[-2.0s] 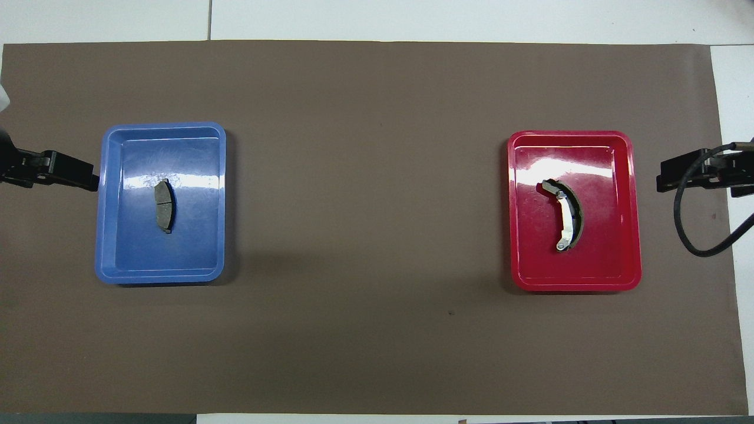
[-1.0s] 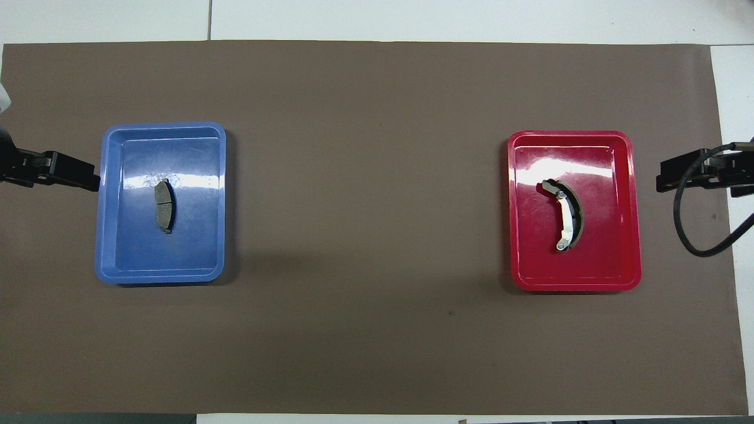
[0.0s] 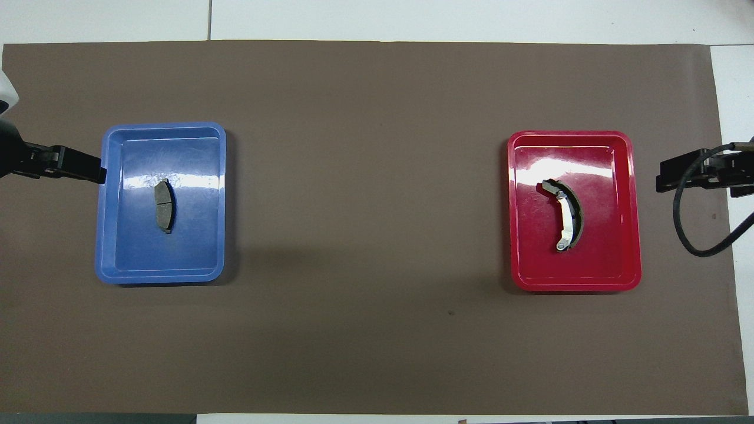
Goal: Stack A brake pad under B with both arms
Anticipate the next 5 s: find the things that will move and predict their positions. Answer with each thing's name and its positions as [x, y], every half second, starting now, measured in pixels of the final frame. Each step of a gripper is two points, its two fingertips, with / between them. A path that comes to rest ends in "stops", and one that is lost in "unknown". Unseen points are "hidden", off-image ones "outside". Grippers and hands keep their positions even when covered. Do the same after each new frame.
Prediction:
small grey brake pad: [164, 206] [164, 206] [164, 206] [164, 206] [161, 204] [199, 187] [320, 213] [377, 216] stops
curved brake shoe with silver rib: [565, 213] [565, 213] [565, 213] [565, 213] [565, 213] [564, 213] [571, 201] [576, 187] [561, 179] [503, 180] [418, 194]
robot's left gripper: [95, 172]/[32, 168] [135, 153]/[82, 151] [172, 178]/[130, 178] [174, 198]/[135, 199] [165, 201]/[149, 201] [207, 182]/[190, 181] [325, 204]/[308, 204] [384, 209]/[368, 210] [385, 205]/[356, 208] [301, 179]/[254, 181] [167, 184]/[115, 179]
robot's right gripper: [735, 187]/[664, 183] [718, 178]/[650, 174] [631, 181]/[581, 180] [595, 205]/[553, 207] [588, 208]/[550, 212] [577, 213]/[556, 215] [585, 202]/[566, 203] [591, 187]/[571, 190] [580, 175]/[560, 178] [536, 175]/[515, 179] [422, 190]/[402, 195]

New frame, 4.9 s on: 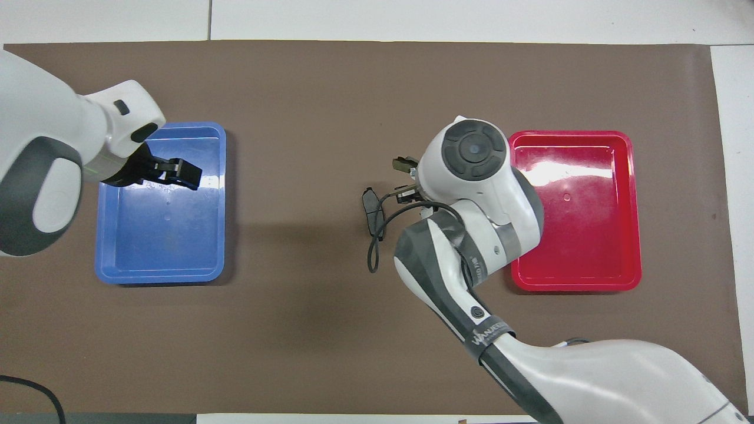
curved brake shoe with silver rib: [418, 194] hidden hidden hidden hidden hidden [376, 205] stops
robot's left gripper: [195, 178]/[144, 175] [103, 191]/[43, 184] [79, 204]/[17, 198] [77, 203]/[14, 197] [76, 203]/[14, 197] [75, 196]/[12, 190] [74, 188]/[10, 184] stops
robot's right gripper: [442, 189]/[422, 194] [390, 194]/[372, 199] [392, 197]/[374, 201] [393, 198]/[375, 203] [393, 198]/[375, 203] [398, 204]/[361, 216] [431, 179]/[388, 188] [530, 139]/[476, 138] [676, 143]/[612, 136] [734, 177]/[662, 168] [744, 179]/[670, 170]

